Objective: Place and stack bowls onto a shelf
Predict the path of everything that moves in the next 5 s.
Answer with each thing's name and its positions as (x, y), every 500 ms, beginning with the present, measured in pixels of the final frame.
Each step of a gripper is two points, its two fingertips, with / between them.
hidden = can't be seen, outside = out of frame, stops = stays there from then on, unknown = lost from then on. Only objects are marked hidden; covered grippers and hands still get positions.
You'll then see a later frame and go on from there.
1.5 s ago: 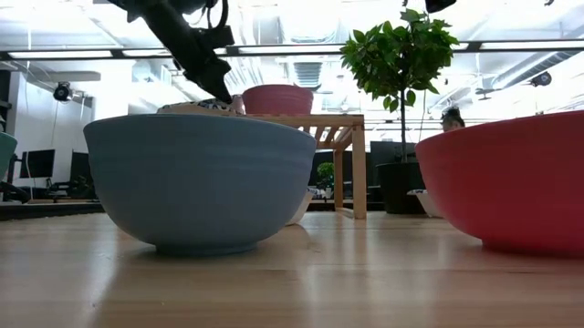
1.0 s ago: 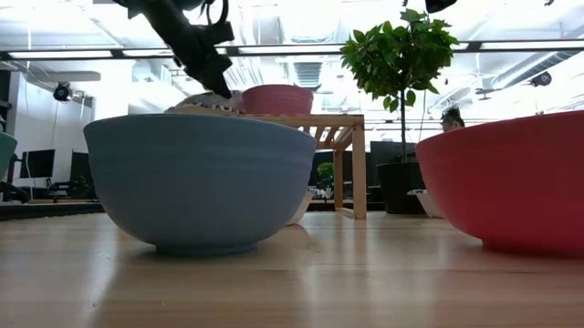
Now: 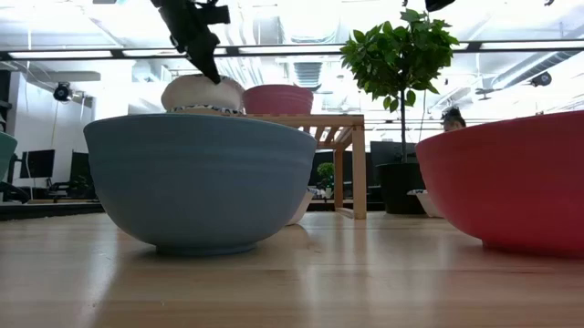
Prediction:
blue-patterned paper bowl: (203, 94) (203, 95) (202, 96) (202, 99) (202, 105) stops
robot's left gripper: (216, 80)/(216, 80) (214, 84)/(217, 88) (214, 49)/(217, 47) (202, 83)/(203, 83) (201, 77)/(201, 77) (196, 94)/(196, 94) (198, 104)/(198, 104) (201, 89)/(201, 89) (200, 44)/(200, 44) (178, 8)/(178, 8) (177, 10)/(177, 10)
robot's right gripper: outside outside outside outside outside outside outside outside outside (384, 29)/(384, 29) (440, 121)/(440, 121)

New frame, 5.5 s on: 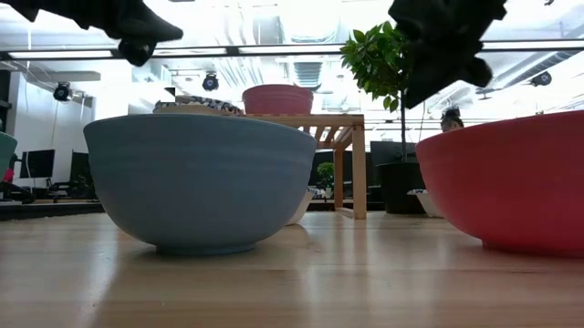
robot's left gripper: (179, 35)/(179, 35) (183, 49)/(183, 49) (188, 53)/(188, 53) (206, 34)/(206, 34) (196, 6)/(196, 6) (197, 7)/(197, 7) (196, 17)/(196, 17) (193, 16)/(193, 16) (189, 30)/(189, 30) (184, 28)/(184, 28) (171, 8)/(171, 8)
robot's right gripper: (405, 105)/(405, 105) (360, 103)/(363, 104) (338, 138)/(349, 141) (323, 151)/(334, 152) (296, 134)/(308, 137) (292, 131)/(304, 134) (294, 134)/(304, 136) (293, 133)/(303, 136) (287, 124)/(297, 129) (326, 121)/(335, 124) (406, 122)/(409, 131)

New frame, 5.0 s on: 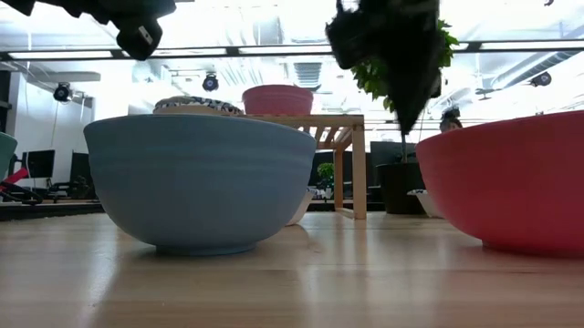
red bowl: (557, 183) (557, 183) (549, 181) (481, 145) (364, 6) (263, 7) (267, 44) (271, 64) (276, 83) (275, 93) (275, 94)
robot's left gripper: (171, 8)/(171, 8) (169, 12)/(169, 12) (169, 13)/(169, 13) (169, 12)/(169, 12) (156, 3)/(156, 3) (136, 3)/(136, 3) outside outside stops
robot's right gripper: (406, 122)/(409, 131) (456, 131)/(447, 137) (445, 168)/(441, 170) (448, 154)/(447, 154) (348, 11)/(348, 11) outside (294, 54)/(294, 54) (298, 72)/(298, 72) (296, 67)/(301, 70) (280, 49)/(284, 52) (247, 14)/(247, 14)

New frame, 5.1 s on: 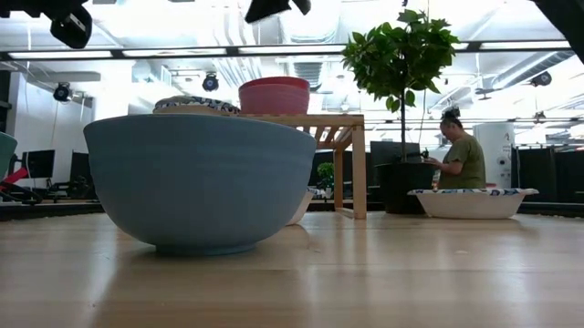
blue-patterned paper bowl: (250, 206) (250, 206) (250, 206) (250, 206) (250, 206) (250, 206) (250, 206) (248, 206) (242, 206) hidden (214, 116)
robot's left gripper: outside outside outside (107, 10)/(107, 10) (121, 48)/(121, 48) (135, 55)/(135, 55) (142, 61)/(142, 61) (143, 58)/(143, 58) (143, 58)/(143, 58) (150, 54)/(150, 54) (163, 73)/(159, 62)
robot's right gripper: (250, 22)/(250, 22) (281, 53)/(281, 53) (302, 80)/(302, 80) (300, 59)/(300, 59) (307, 40)/(307, 40) (331, 84)/(331, 84) (337, 115)/(345, 124) (316, 174)/(331, 183) (287, 200)/(300, 205) (271, 167)/(271, 167) (243, 77)/(243, 77)

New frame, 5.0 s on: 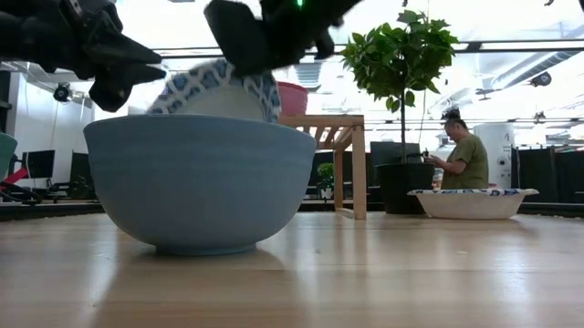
blue-patterned paper bowl: (214, 116) (204, 91) (197, 69) (175, 14) (168, 4) (184, 2) (197, 16) (193, 46) (189, 75) (186, 93) (187, 98)
robot's left gripper: (163, 73)/(159, 62) (170, 76)/(163, 63) (168, 50)/(167, 50) (151, 3)/(151, 3) outside outside (174, 11)/(174, 11) (176, 63)/(176, 63) (174, 72)/(174, 72) (173, 72)/(178, 68) (167, 68)/(172, 64)
robot's right gripper: (243, 77)/(243, 77) (235, 51)/(236, 51) (232, 48)/(241, 47) (268, 12)/(281, 13) (283, 17)/(296, 19) (284, 17)/(298, 20) (284, 10)/(298, 14) stops

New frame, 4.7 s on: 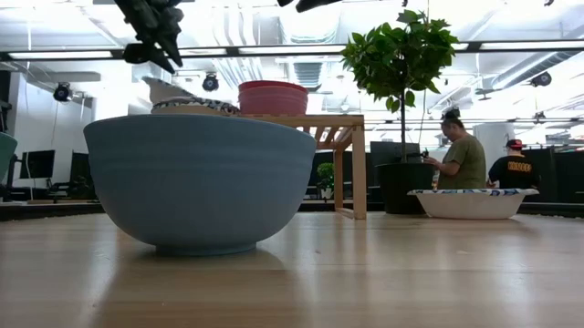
blue-patterned paper bowl: (185, 97) (189, 98) (190, 98) (196, 104) (196, 104) (196, 104) (196, 104) (196, 104) (196, 104) (196, 104) hidden
gray-blue bowl: (200, 183) (200, 183) (200, 183) (200, 183) (200, 183) (200, 183) (200, 183) (200, 183) (200, 183) (201, 159) (204, 97)
robot's left gripper: (173, 72)/(178, 66) (159, 73)/(162, 72) (154, 90)/(154, 90) (153, 102)/(153, 102) (169, 61)/(169, 61) (138, 14)/(138, 14) outside outside outside outside outside
robot's right gripper: (284, 5)/(298, 10) (284, 5)/(298, 10) (284, 7)/(298, 12) (283, 5)/(297, 11) (285, 12)/(299, 17) (260, 25)/(272, 37) (254, 36)/(264, 50) (249, 53)/(259, 67) (235, 92)/(244, 103) (250, 181)/(258, 182) (250, 180)/(250, 180)

